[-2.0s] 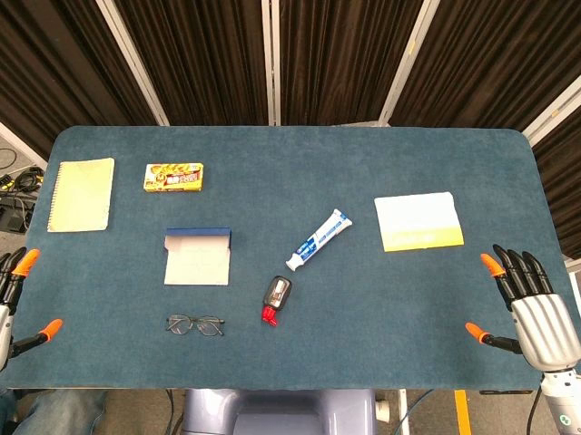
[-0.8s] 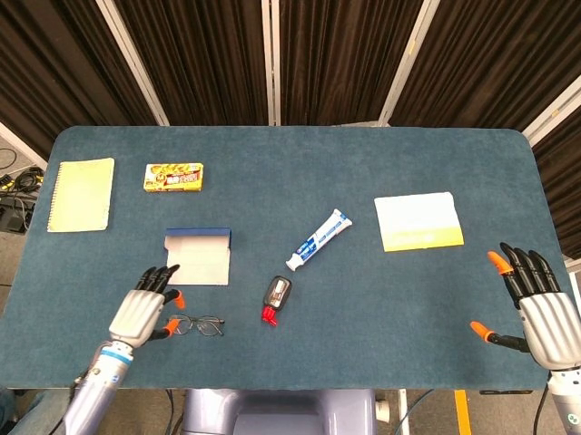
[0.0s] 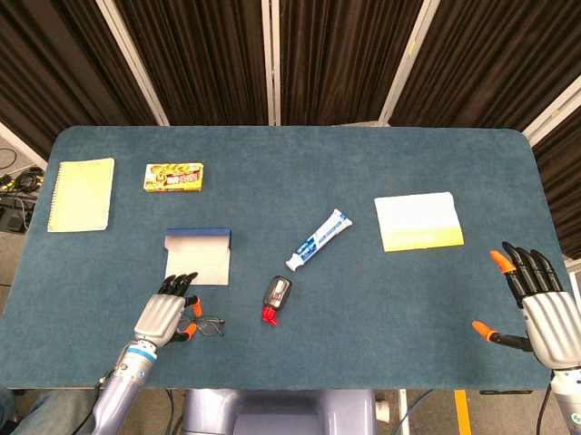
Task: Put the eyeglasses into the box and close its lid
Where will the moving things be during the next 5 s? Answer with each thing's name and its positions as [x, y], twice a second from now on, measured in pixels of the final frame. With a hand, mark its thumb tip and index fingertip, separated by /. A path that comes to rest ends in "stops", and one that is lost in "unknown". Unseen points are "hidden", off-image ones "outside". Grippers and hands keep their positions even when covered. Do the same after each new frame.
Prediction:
thin-framed eyeglasses: [195, 325] [195, 325] [195, 324] [192, 315] [187, 294] [194, 260] [198, 249] [199, 247] [200, 247] stops
left robot hand: [194, 325]/[199, 315] [192, 324]/[194, 318] [192, 323]/[192, 320] [189, 318]/[188, 315] [182, 295]/[182, 293] [190, 262]/[189, 259] [196, 252]/[196, 237] [199, 255]/[202, 210] [203, 254]/[208, 199] [205, 249]/[209, 195] [204, 244]/[207, 189]
right robot hand: [473, 323]/[491, 251] [474, 323]/[492, 251] [474, 322]/[493, 251] [474, 322]/[492, 251] [473, 323]/[490, 251] [474, 319]/[492, 249] [477, 315]/[496, 246] [479, 314]/[498, 244] [481, 312]/[501, 243] [483, 311]/[504, 242] [484, 309]/[505, 241]

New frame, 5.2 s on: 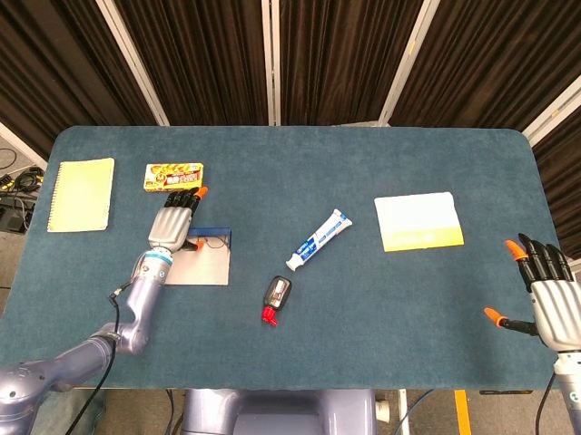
thin-framed eyeglasses: [202, 242] [202, 242] [202, 242] [202, 242] [202, 242] [202, 241] [202, 239] [203, 235] [203, 237] [199, 263] [184, 283]
blue folding glasses case: [198, 256] [198, 256] [198, 256] [198, 256] [198, 256] [198, 256] [198, 252] [199, 243] [198, 245] [197, 262] [182, 280]
left robot hand: [202, 243]/[206, 188] [189, 258]/[195, 208] [179, 281]/[187, 259] [187, 289]/[194, 267] [194, 287]/[200, 266] [196, 285]/[202, 266] [194, 279]/[200, 264] [191, 266]/[197, 258] [189, 266]/[195, 261] [182, 268]/[186, 266] [161, 284]/[166, 283]

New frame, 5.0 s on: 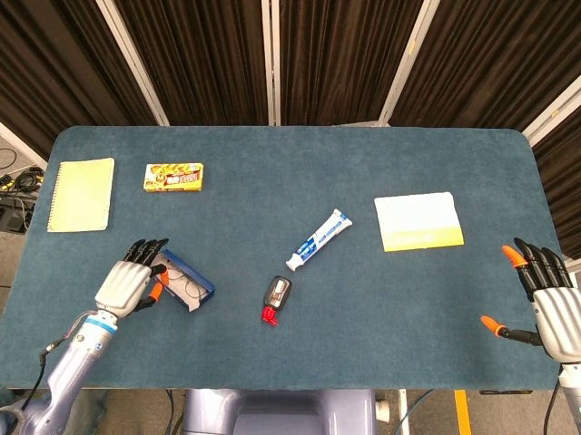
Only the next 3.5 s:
left robot hand: [161, 284]/[166, 283] [175, 285]/[182, 283] [180, 290]/[189, 243] [172, 302]/[191, 245] [178, 306]/[201, 257] [180, 303]/[196, 274] [175, 299]/[193, 248] [115, 289]/[105, 223]

